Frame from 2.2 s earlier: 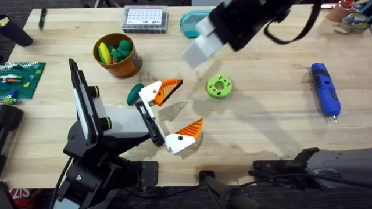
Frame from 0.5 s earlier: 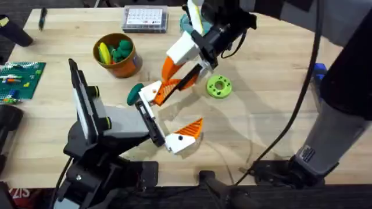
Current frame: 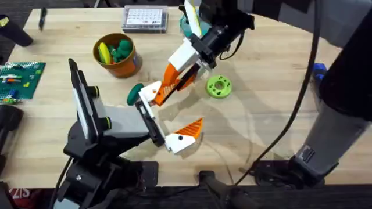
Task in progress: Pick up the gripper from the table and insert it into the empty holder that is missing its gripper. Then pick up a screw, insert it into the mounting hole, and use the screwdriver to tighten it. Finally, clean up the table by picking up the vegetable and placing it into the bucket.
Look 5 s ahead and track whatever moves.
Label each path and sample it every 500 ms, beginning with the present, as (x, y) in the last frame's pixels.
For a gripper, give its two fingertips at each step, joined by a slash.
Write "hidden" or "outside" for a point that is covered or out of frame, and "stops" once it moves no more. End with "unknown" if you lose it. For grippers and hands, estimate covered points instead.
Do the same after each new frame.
orange gripper finger: (166, 91) (165, 91) (159, 87) (155, 84) (152, 82) (149, 80) (146, 79) (144, 79) stops
left gripper: (181, 80)/(203, 118) (179, 80)/(203, 118) (172, 74)/(199, 110) (168, 73)/(195, 104) (165, 71)/(192, 99) (163, 71)/(190, 95) (158, 70)/(187, 92) (155, 70)/(186, 91) stops
right gripper: (164, 86)/(176, 90) (166, 86)/(173, 89) (159, 81)/(165, 85) (155, 77)/(161, 82) (152, 74)/(158, 80) (152, 73)/(157, 79) (149, 72)/(154, 78) (144, 73)/(151, 78) (141, 74)/(149, 80) (138, 76)/(146, 82) (138, 74)/(148, 82)

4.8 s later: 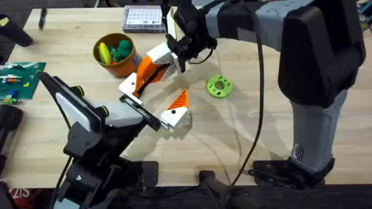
orange gripper finger: (142, 81) (144, 81) (144, 80) (150, 83) (157, 85) stops
left gripper: (155, 70)/(185, 89) (158, 71)/(186, 89) (158, 71)/(186, 89) (165, 74)/(191, 96) (172, 77)/(196, 103) (174, 78)/(197, 105) stops
right gripper: (137, 77)/(145, 82) (140, 70)/(151, 80) (142, 62)/(155, 80) (156, 45)/(172, 60) (176, 37)/(195, 46) (207, 46)/(231, 41) (225, 47)/(252, 36) (191, 59)/(208, 55) (171, 70)/(179, 77) (161, 75)/(169, 81) (161, 78)/(167, 83)

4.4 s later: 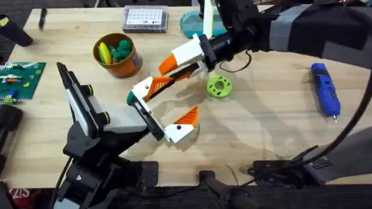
right gripper: (161, 75)/(170, 80) (161, 77)/(168, 82) (161, 80)/(166, 84) (159, 80)/(164, 85) (158, 80)/(164, 84) (157, 83)/(167, 83) (158, 76)/(170, 82) (184, 73)/(202, 76) (208, 82)/(222, 81) (215, 88)/(227, 85) (215, 89)/(226, 86)

